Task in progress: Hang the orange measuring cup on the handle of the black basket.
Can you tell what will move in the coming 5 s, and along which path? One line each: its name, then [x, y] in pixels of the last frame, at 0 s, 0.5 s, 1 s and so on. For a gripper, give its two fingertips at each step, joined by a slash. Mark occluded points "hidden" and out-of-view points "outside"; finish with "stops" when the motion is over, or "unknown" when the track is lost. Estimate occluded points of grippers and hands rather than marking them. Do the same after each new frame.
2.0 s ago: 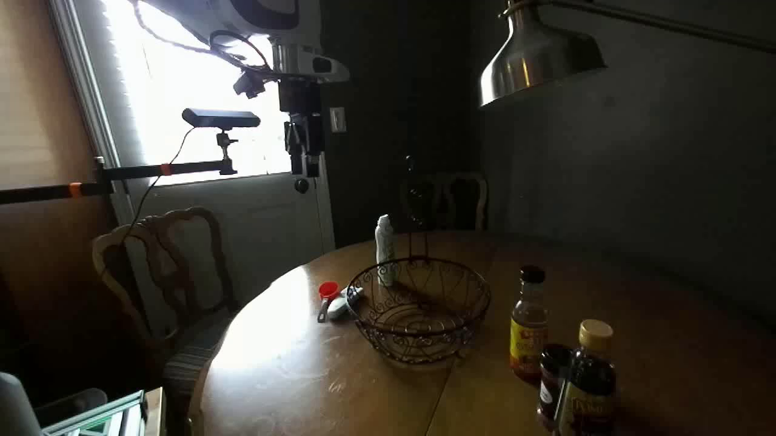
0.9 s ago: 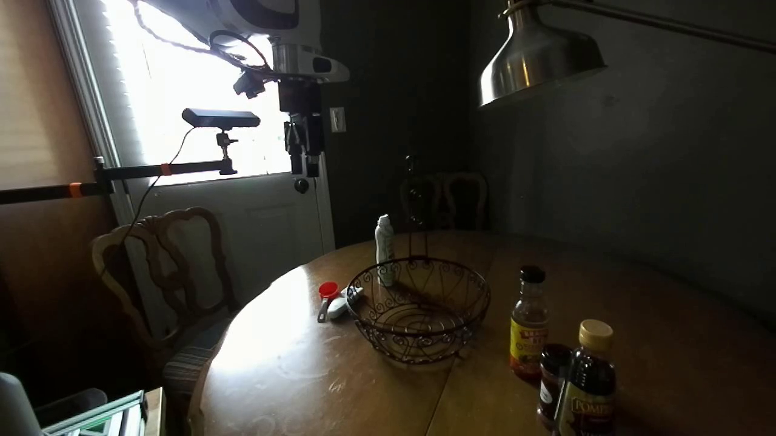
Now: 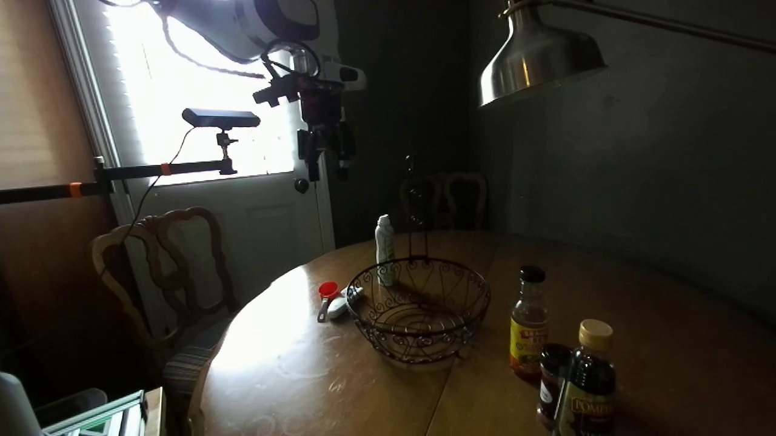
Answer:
gripper: [342, 182]/[316, 182] [361, 197]/[328, 195] [361, 195]/[329, 193] [353, 201]/[319, 196] [327, 252]/[293, 234] [295, 286]/[262, 263] [304, 289]/[270, 272] [312, 287]/[277, 273] [330, 285]/[296, 276] [330, 300]/[300, 293] [324, 303]/[303, 300]

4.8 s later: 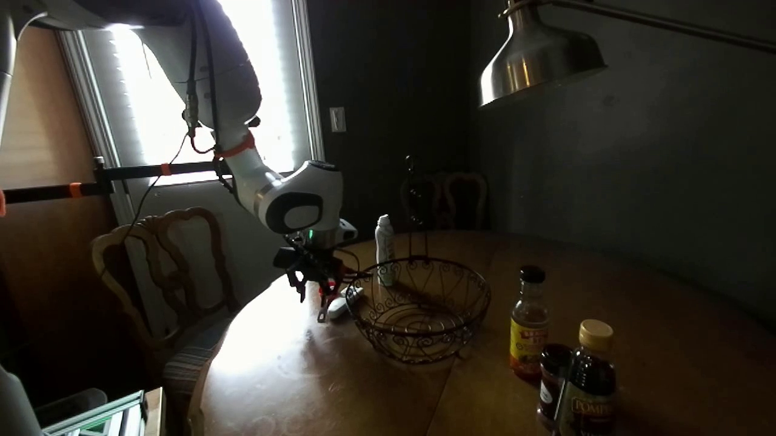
orange measuring cup: [326, 299] [326, 299] [326, 299] [327, 298] [337, 275] [349, 250] [366, 214] [375, 174] [377, 149] [380, 127] [411, 139]
gripper: [322, 304]/[303, 300] [329, 301]/[307, 299] [333, 301]/[313, 300] [330, 308]/[309, 306] [330, 294]/[325, 294] [350, 251]/[345, 251] [364, 214]/[359, 213] [363, 176]/[357, 173] [348, 147]/[343, 143] [369, 130]/[365, 125] [373, 135]/[370, 130]

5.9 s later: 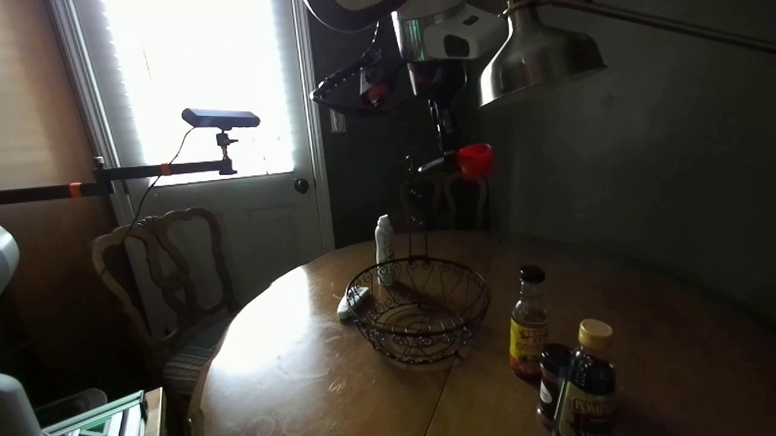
orange measuring cup: [463, 160] [456, 166] [449, 171] [444, 176] [444, 176] [446, 176] [450, 176] [449, 181] [410, 188] [392, 197] [400, 206]
gripper: [450, 163]/[448, 158] [434, 166]/[434, 161] [432, 168]/[432, 163] [429, 173]/[429, 168] [430, 171]/[431, 166] [432, 173]/[433, 168] [436, 174]/[437, 169] [435, 179]/[436, 174] [432, 189]/[433, 180] [430, 200]/[433, 173] [429, 167]/[414, 138]

